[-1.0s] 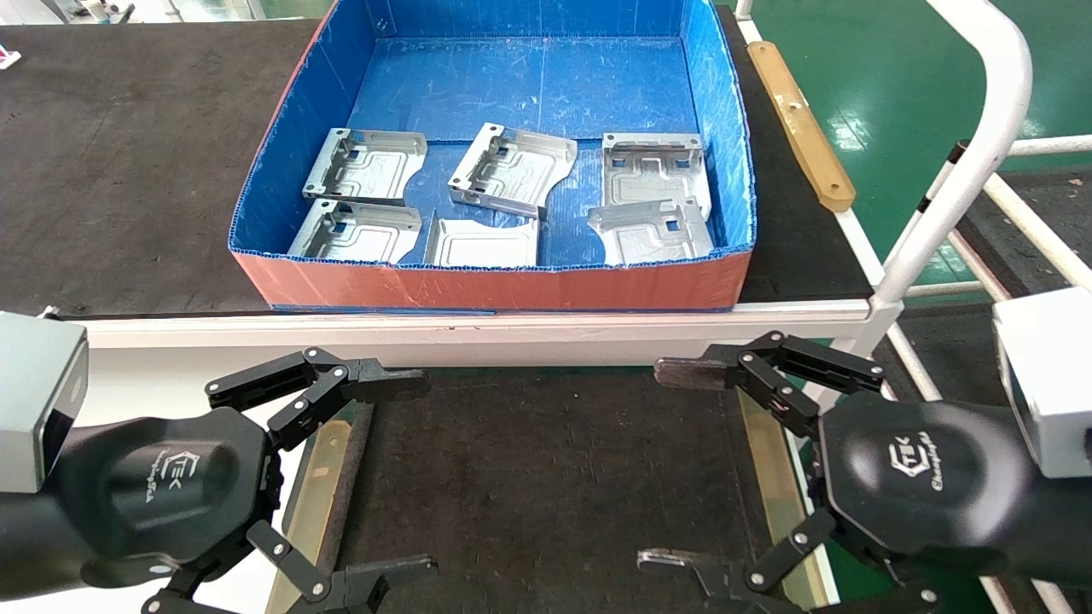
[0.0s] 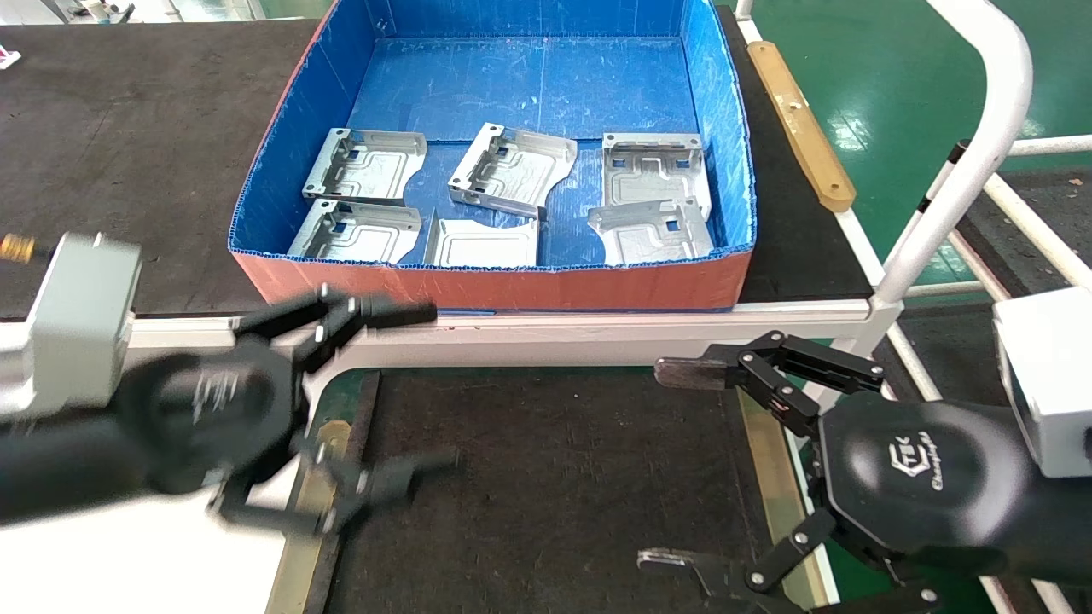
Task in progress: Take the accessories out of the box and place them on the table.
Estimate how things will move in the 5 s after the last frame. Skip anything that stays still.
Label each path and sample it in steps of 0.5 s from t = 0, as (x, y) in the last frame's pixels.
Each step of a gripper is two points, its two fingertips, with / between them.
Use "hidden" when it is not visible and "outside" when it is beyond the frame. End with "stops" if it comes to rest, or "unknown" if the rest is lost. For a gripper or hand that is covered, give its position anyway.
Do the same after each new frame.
silver metal bracket: (512, 169) (512, 169) (512, 169) (512, 169) (511, 162) (508, 159) (506, 160) (509, 166) (508, 130) (496, 185) (461, 412)
robot's left gripper: (438, 409)/(417, 299) (474, 217)/(429, 151) (493, 169)/(443, 124) (494, 164)/(442, 130) (473, 176)/(421, 146) (472, 185)/(422, 156) (473, 182)/(428, 156) (467, 167)/(440, 152) (449, 108)/(439, 103) (435, 91)/(427, 83) (389, 240)/(385, 227)
robot's right gripper: (692, 532)/(695, 390) (692, 532)/(695, 390) (692, 532)/(695, 390) (692, 532)/(695, 390) (692, 532)/(695, 390) (692, 531)/(695, 390) (685, 520)/(688, 397) (671, 491)/(674, 417) (665, 462)/(666, 441) stops

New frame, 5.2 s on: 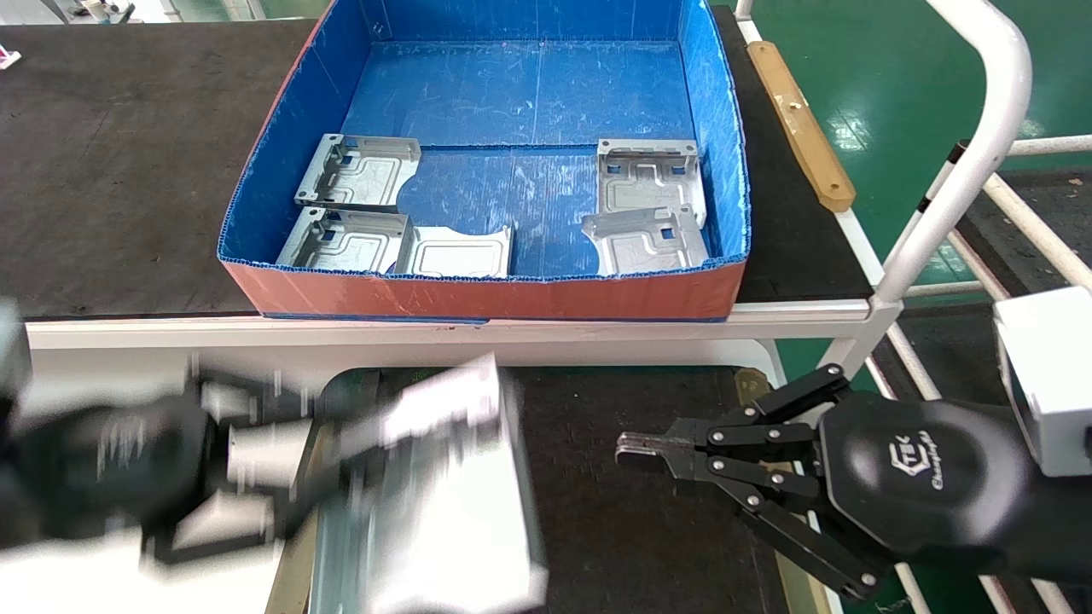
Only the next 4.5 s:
silver metal bracket: (447, 503) hidden hidden hidden (640, 457) (662, 470) (673, 486) stops
robot's left gripper: (382, 362)/(380, 346) (414, 576)/(415, 557) (532, 538)/(532, 524) (601, 466)/(599, 454) (600, 416)/(598, 407) (622, 426)/(621, 417) (640, 435)/(639, 426) (641, 438)/(639, 421) (639, 451)/(633, 410) (626, 444)/(609, 378)
robot's right gripper: (665, 455)/(666, 448) (665, 459)/(666, 444) (668, 482)/(671, 424) (681, 514)/(685, 400) (692, 530)/(695, 390) stops

